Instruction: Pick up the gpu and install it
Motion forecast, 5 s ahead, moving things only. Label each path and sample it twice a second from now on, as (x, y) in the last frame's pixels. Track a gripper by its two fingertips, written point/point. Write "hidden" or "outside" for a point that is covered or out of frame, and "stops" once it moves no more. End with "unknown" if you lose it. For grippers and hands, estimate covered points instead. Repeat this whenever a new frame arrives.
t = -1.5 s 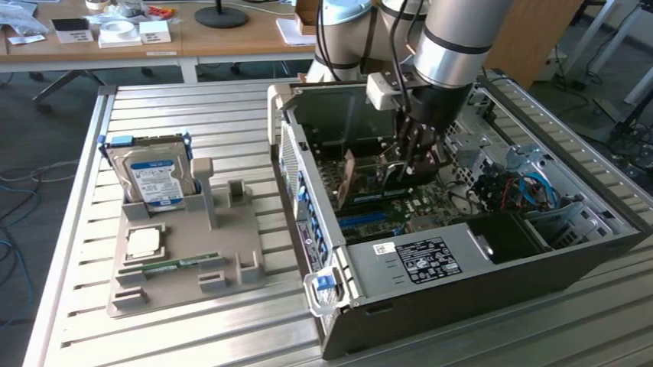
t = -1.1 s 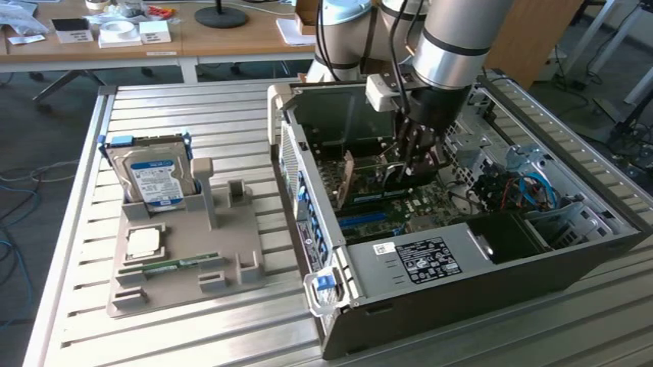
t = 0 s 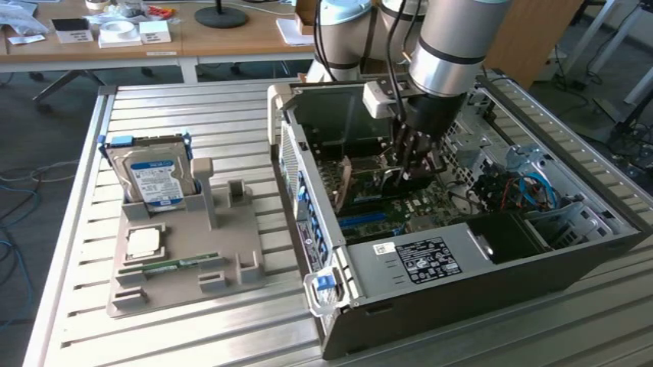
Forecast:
graphics card: (386, 181) (385, 183) (384, 184) (383, 185) (382, 186) (381, 187) (380, 187) (379, 188) stops
gripper: (398, 175)/(402, 183) (396, 176)/(401, 184) (395, 177)/(400, 185) (395, 179)/(399, 187) (394, 179)/(398, 187) (393, 180)/(397, 188) (391, 181)/(395, 189) stops

